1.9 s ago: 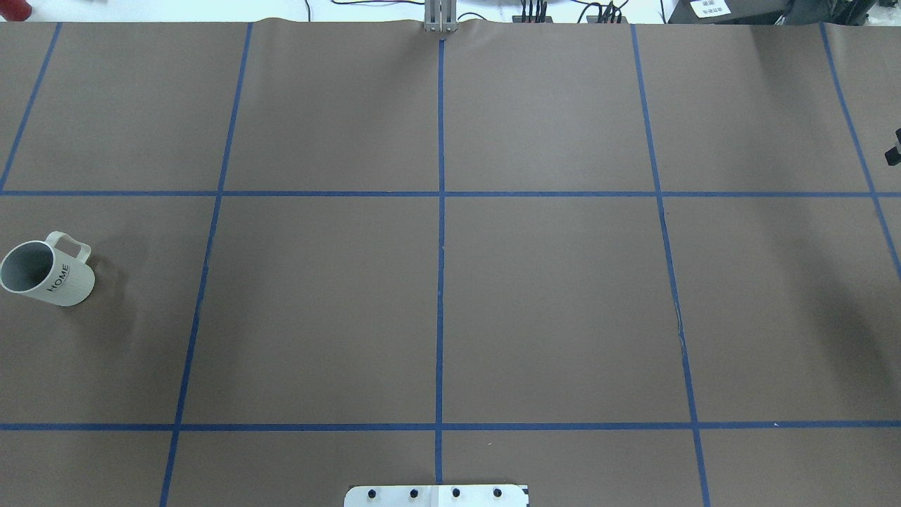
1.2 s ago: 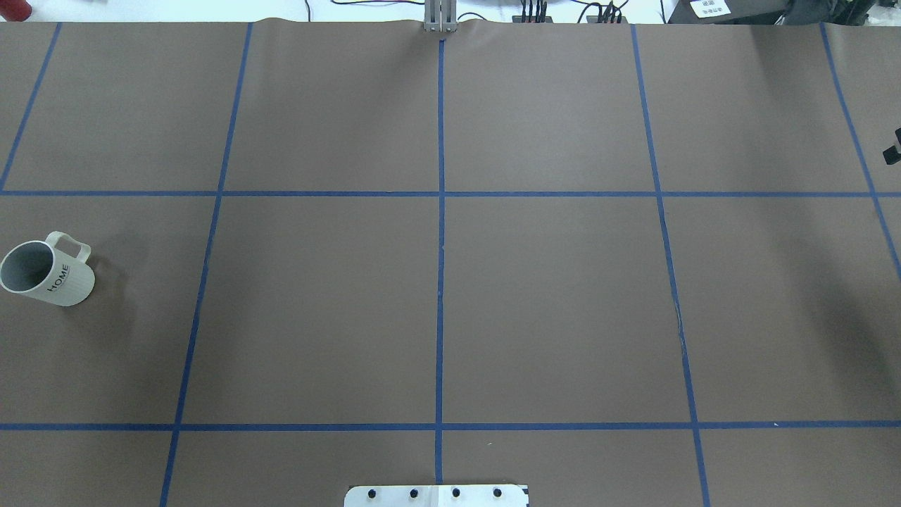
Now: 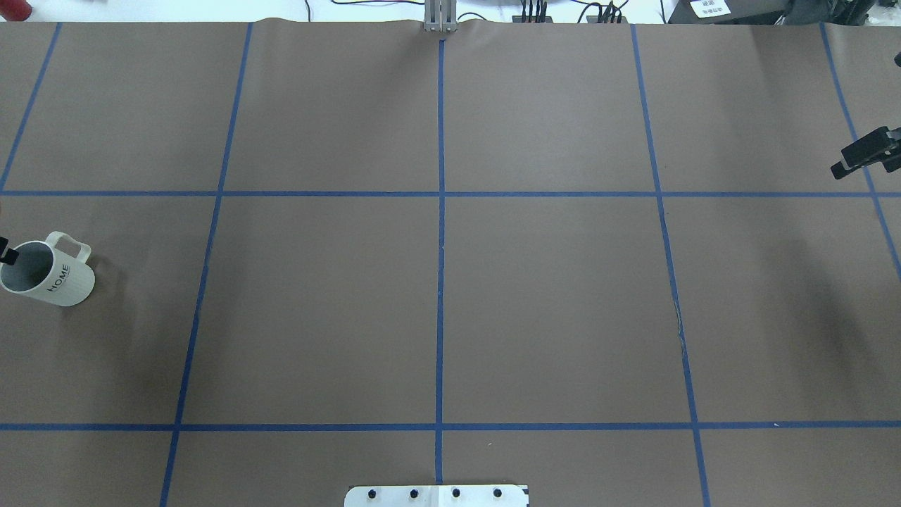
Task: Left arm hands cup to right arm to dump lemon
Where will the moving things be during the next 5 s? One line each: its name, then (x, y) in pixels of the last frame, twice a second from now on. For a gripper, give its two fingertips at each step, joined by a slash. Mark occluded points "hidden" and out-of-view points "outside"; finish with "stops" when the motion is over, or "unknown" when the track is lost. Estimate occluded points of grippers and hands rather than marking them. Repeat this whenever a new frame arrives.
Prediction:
white mug: (49, 272) (49, 272) (49, 272) (53, 271) (123, 234) (217, 182) (317, 164) (374, 166) (398, 170) (432, 157) (453, 174)
yellow-green lemon: hidden hidden hidden hidden hidden hidden hidden hidden (398, 175) hidden (459, 179)
robot's left gripper: outside/(13, 260) outside/(14, 271) outside/(23, 268) (17, 266)/(26, 267) (71, 237)/(73, 237) (172, 183)/(174, 182) (287, 167)/(289, 166) (348, 178)/(350, 177) (380, 167)/(382, 166) (406, 161)/(408, 160) (428, 181)/(430, 179)
robot's right gripper: (835, 174)/(883, 167) (827, 177)/(874, 169) (827, 178)/(874, 170) (823, 175)/(870, 167) (776, 162)/(823, 161) (677, 151)/(720, 163) (587, 148)/(629, 166) (513, 192)/(559, 194) (470, 241)/(523, 227) (449, 255)/(506, 238) (444, 247)/(506, 233)

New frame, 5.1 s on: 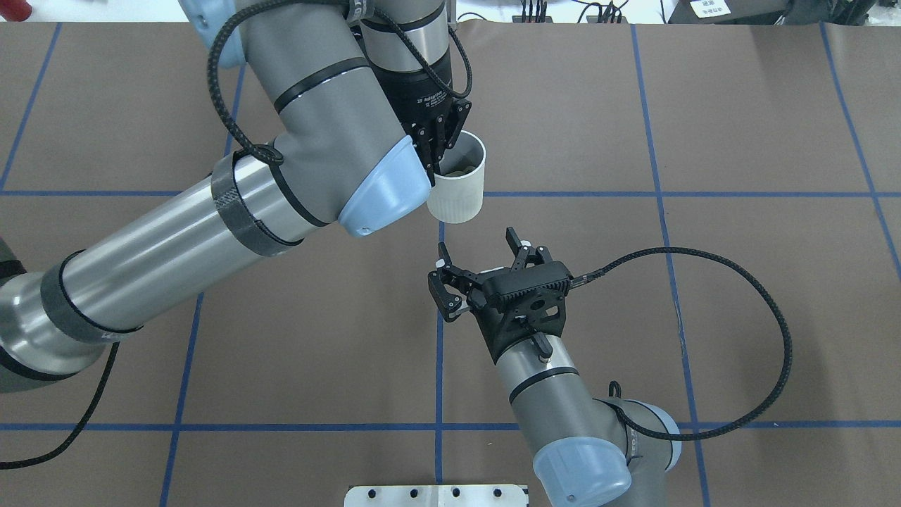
white mug: (456, 176) (465, 181) (470, 190) (483, 211) (487, 218) (488, 219) (487, 221) (483, 220) (486, 209) (529, 184) (629, 160)
yellow-green lemon: (459, 179) (469, 181) (474, 188) (487, 208) (490, 216) (491, 218) (490, 219) (487, 220) (493, 211) (538, 187) (591, 169)
robot's left gripper: (430, 182)/(432, 180) (440, 187)/(441, 185) (451, 207)/(453, 205) (458, 218)/(460, 216) (462, 226)/(463, 224) (462, 229)/(464, 227) (463, 229)/(465, 228) (452, 238)/(479, 215) (415, 186)/(471, 135) (384, 148)/(439, 95) (370, 144)/(425, 93)
robot's right gripper: (443, 247)/(505, 232) (448, 241)/(511, 227) (449, 238)/(513, 224) (450, 239)/(513, 225) (449, 239)/(513, 225) (450, 239)/(513, 226) (452, 238)/(510, 226) (450, 238)/(507, 226) (447, 234)/(504, 222) (491, 204)/(547, 196) (593, 176)/(644, 172)

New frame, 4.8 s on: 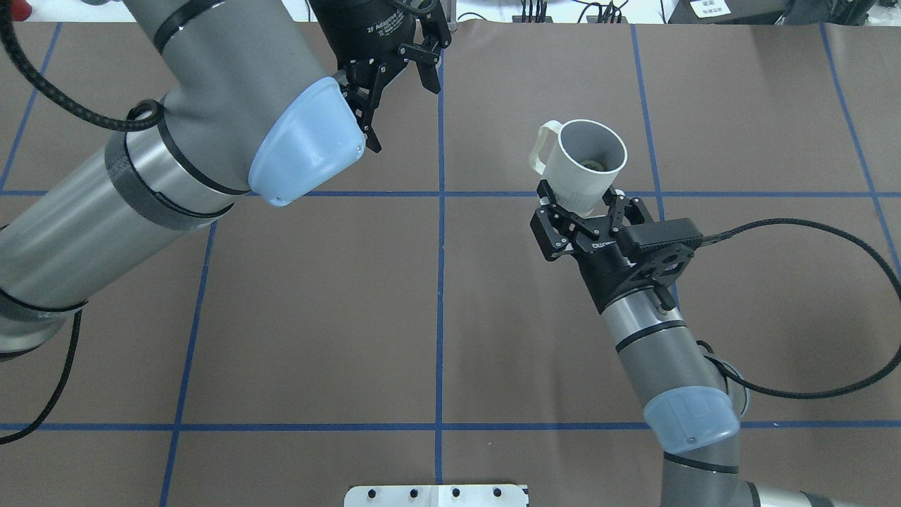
white mug: (581, 165) (695, 154) (768, 142) (838, 129) (895, 118) hidden hidden hidden hidden hidden hidden
robot's left gripper: (376, 146)/(430, 93) (357, 148)/(412, 100) (351, 154)/(405, 108) (346, 147)/(400, 105) (333, 134)/(388, 96) (329, 127)/(384, 88) (327, 122)/(382, 83) (327, 121)/(382, 83) (324, 113)/(380, 75) (320, 101)/(378, 64) (317, 89)/(377, 50)
robot's right gripper: (545, 184)/(598, 178) (656, 170)/(705, 169) (743, 151)/(788, 156) (812, 114)/(856, 120) outside outside outside outside outside outside outside

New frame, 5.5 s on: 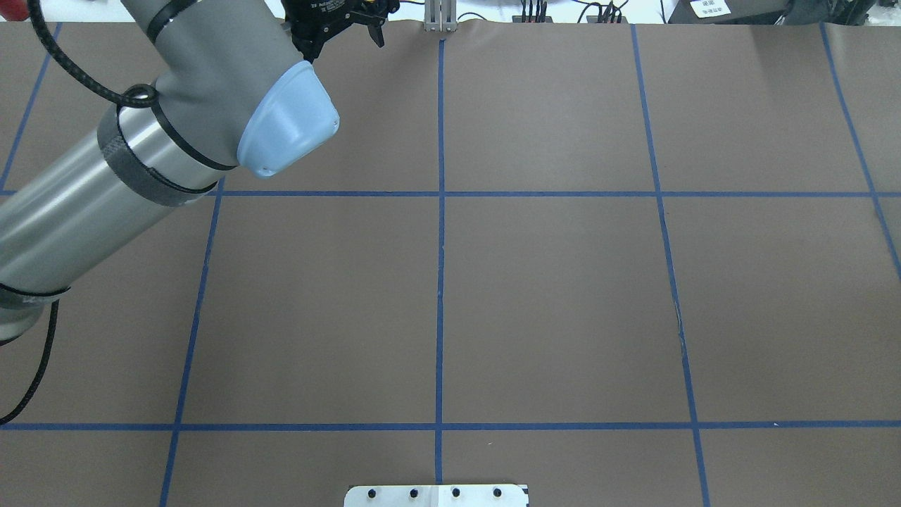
white mug: hidden hidden hidden hidden (878, 72) (735, 66) (582, 103) (513, 141) (498, 159) stops
robot's left gripper: (315, 81)/(375, 43) (317, 78)/(378, 40) (320, 78)/(381, 40) (325, 77)/(386, 39) (332, 77)/(393, 41) (343, 87)/(404, 53) (388, 106)/(449, 74) (426, 139)/(488, 109) (435, 159)/(496, 130) (437, 166)/(492, 141) (436, 169)/(484, 147)
robot's right gripper: outside outside outside outside (881, 42)/(867, 90) (673, 68)/(700, 92) (533, 124)/(580, 129) (480, 158)/(531, 157) (465, 179)/(518, 177) stops

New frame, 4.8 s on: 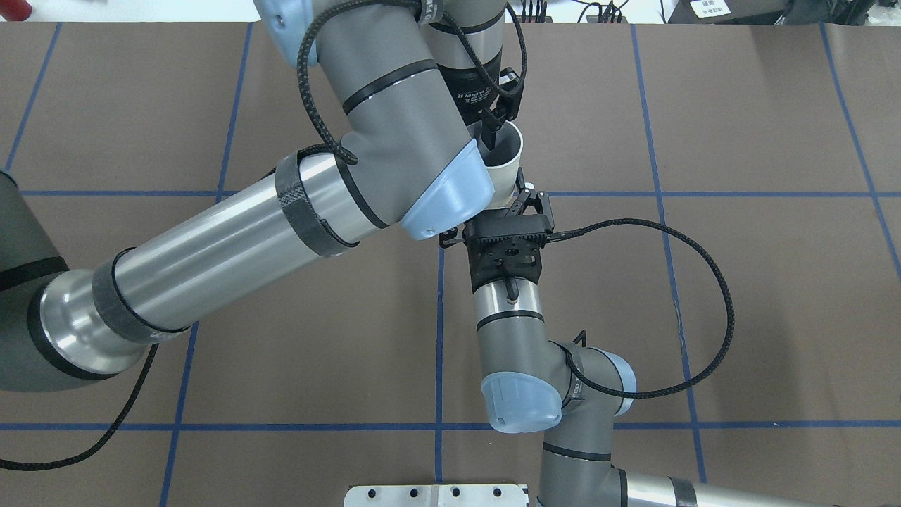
white mug: (494, 161) (494, 161) (494, 163) (496, 164) (500, 166) (500, 166) (496, 147) (442, 109) (306, 150) (171, 182) (79, 221)
robot's left gripper: (437, 168)/(486, 146) (439, 170)/(482, 150) (447, 172)/(481, 157) (459, 172)/(476, 164) (466, 172)/(469, 171) (466, 172)/(469, 171) (463, 148)/(466, 147) (413, 109)/(416, 107) (273, 148)/(277, 147) (132, 178)/(135, 178) (38, 215)/(41, 215)
robot's right gripper: (458, 176)/(514, 171) (459, 177)/(515, 173) (459, 177)/(514, 172) (459, 177)/(515, 172) (457, 179)/(519, 174) (455, 187)/(518, 181) (455, 205)/(516, 199) (469, 213)/(530, 207) (498, 194)/(556, 189) (556, 162)/(609, 155) (641, 136)/(691, 128)

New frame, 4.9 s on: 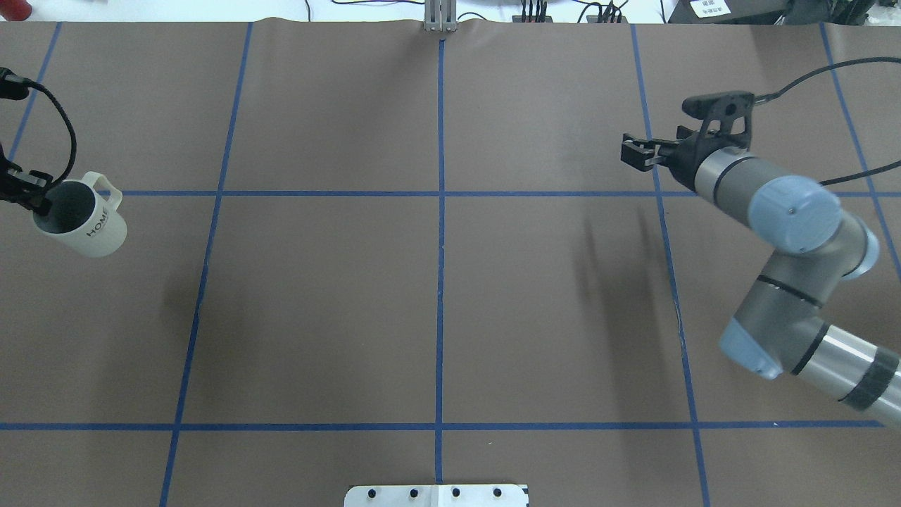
white mug: (82, 217) (65, 243) (69, 261) (74, 277) stops
robot's left gripper: (46, 208)/(49, 208) (27, 238)/(29, 239) (36, 260)/(38, 260) (26, 264)/(46, 265) outside/(15, 222) outside outside outside outside outside outside
robot's right gripper: (625, 139)/(675, 132) (751, 112)/(801, 101) (806, 104)/(855, 90) (807, 105)/(857, 92) (832, 112)/(886, 102) outside outside outside outside outside outside

